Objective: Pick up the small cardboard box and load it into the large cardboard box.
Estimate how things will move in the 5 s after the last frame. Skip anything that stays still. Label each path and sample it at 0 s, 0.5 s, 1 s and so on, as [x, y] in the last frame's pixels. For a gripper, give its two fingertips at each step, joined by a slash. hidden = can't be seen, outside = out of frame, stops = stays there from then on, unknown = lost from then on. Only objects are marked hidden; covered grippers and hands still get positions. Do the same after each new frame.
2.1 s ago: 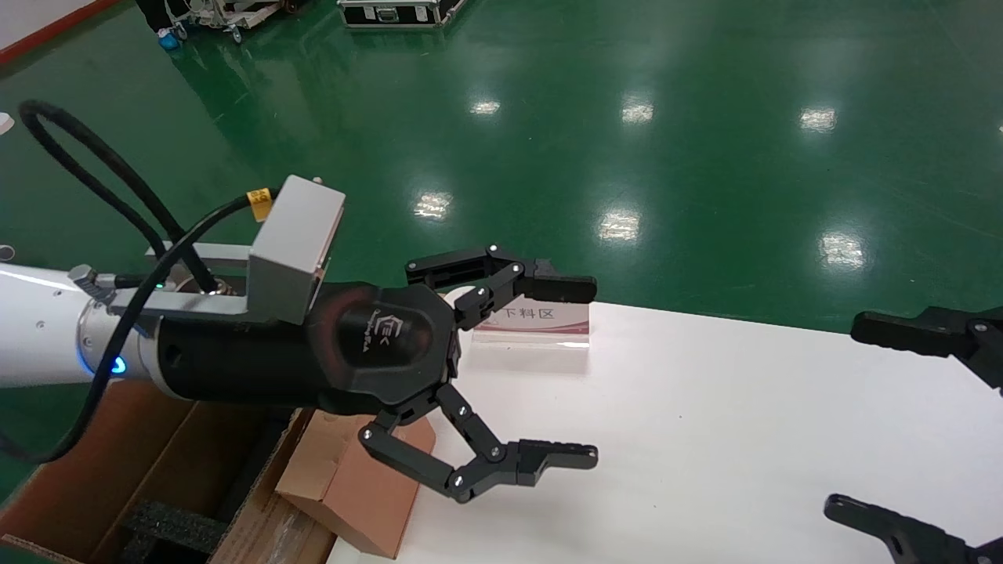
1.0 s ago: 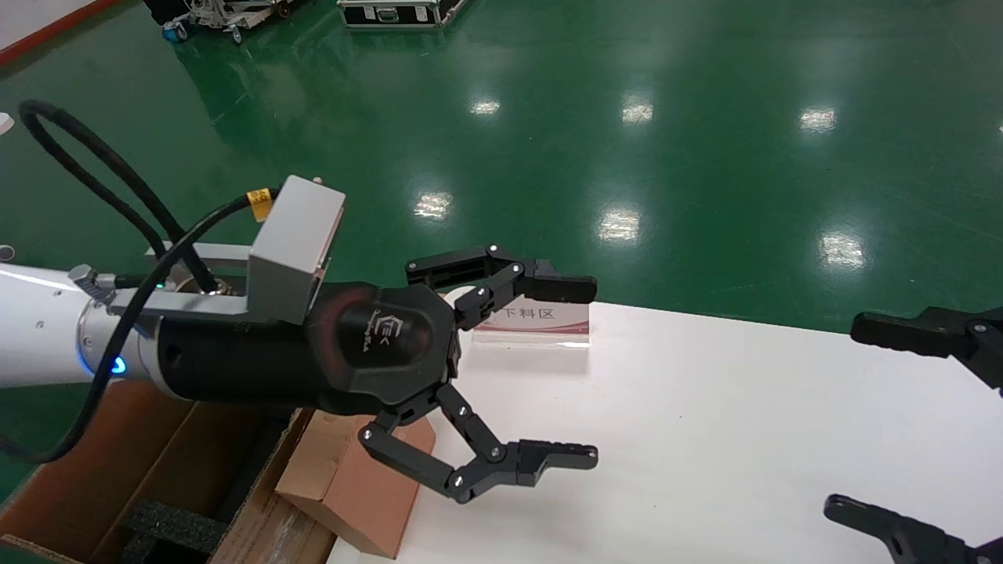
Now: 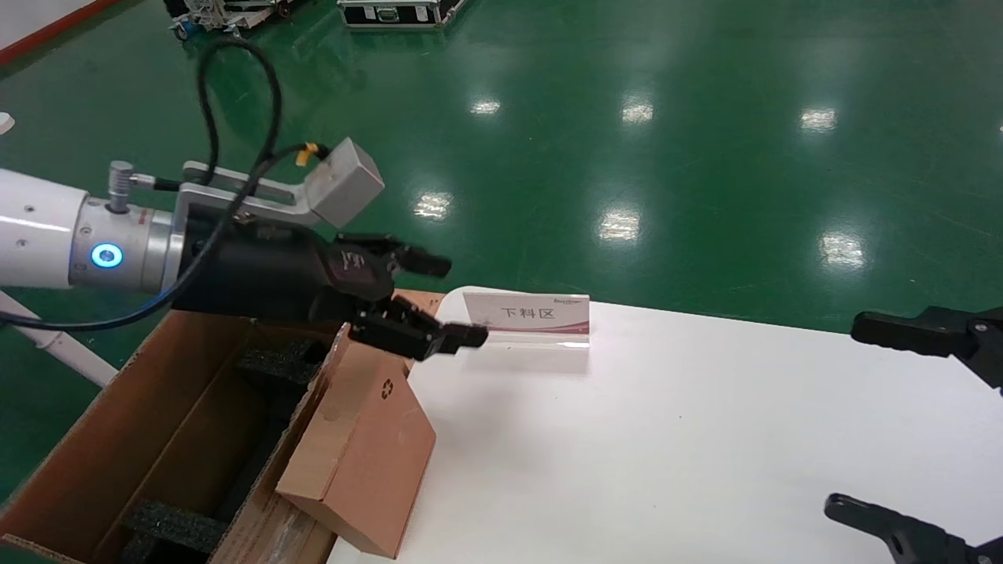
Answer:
small cardboard box: [359, 450] [359, 450] [359, 450] [359, 450] [354, 450] [354, 450] [351, 450] [349, 449] [332, 337] [240, 206] [111, 295]
robot's left gripper: [493, 346]/[472, 278] [436, 369]/[410, 313] [395, 406]/[364, 355] [366, 449]/[331, 399] [358, 465]/[321, 415] [359, 464]/[323, 414] [358, 463]/[326, 419] [355, 456]/[335, 429] [365, 336]/[355, 324] [233, 171]/[221, 160] [119, 281]/[109, 274]

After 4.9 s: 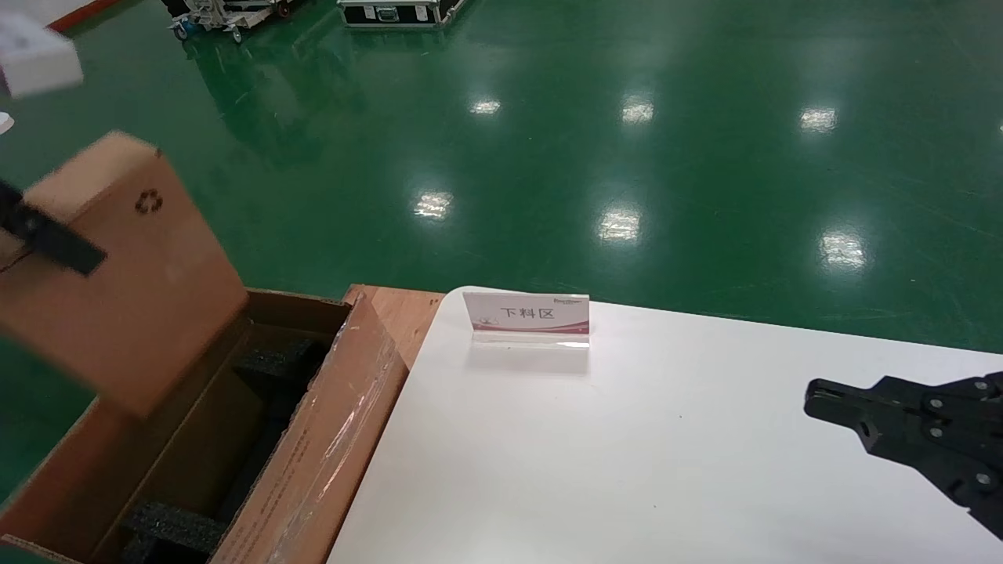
small cardboard box: [111, 274] [108, 378] [127, 384] [130, 402] [134, 408] [140, 408] [151, 415] [167, 418] [179, 424] [219, 461] [231, 470]
robot's left gripper: [126, 255]/[116, 246] [121, 349]/[112, 343] [139, 368]/[131, 363] [136, 386]/[128, 381] [142, 391]/[134, 387] [143, 387]/[136, 383] [153, 400]/[146, 396] [174, 405]/[167, 401] [178, 405]/[166, 398] [199, 395]/[169, 377] [300, 291]/[264, 254]

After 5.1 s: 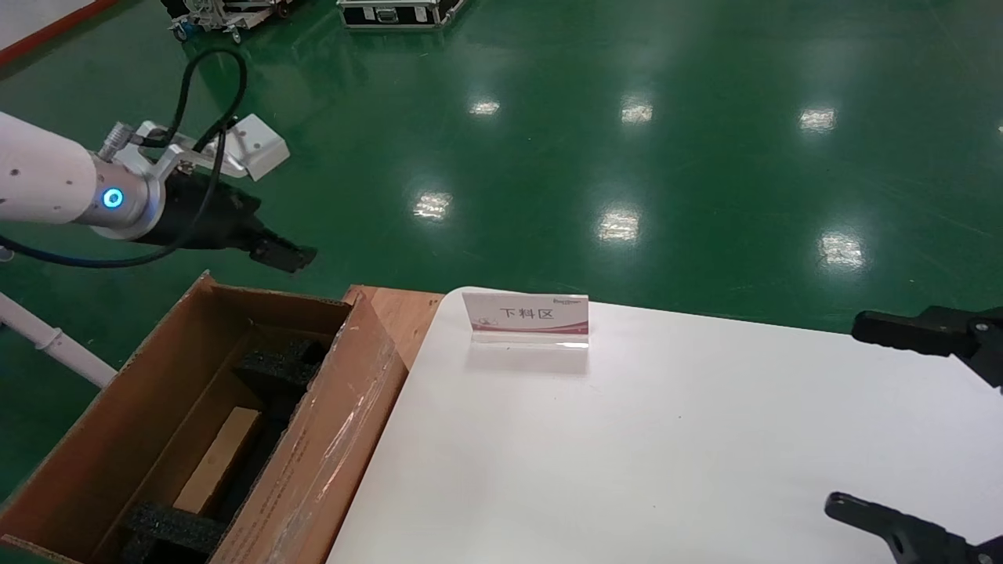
robot's left gripper: [315, 274]/[278, 234] [391, 291]/[359, 242] [490, 361]/[467, 302] [578, 426]/[565, 343] [619, 466]/[618, 337] [593, 466]/[598, 306] [591, 464]/[596, 303] [594, 467]/[599, 307] [596, 470]/[601, 311] stops

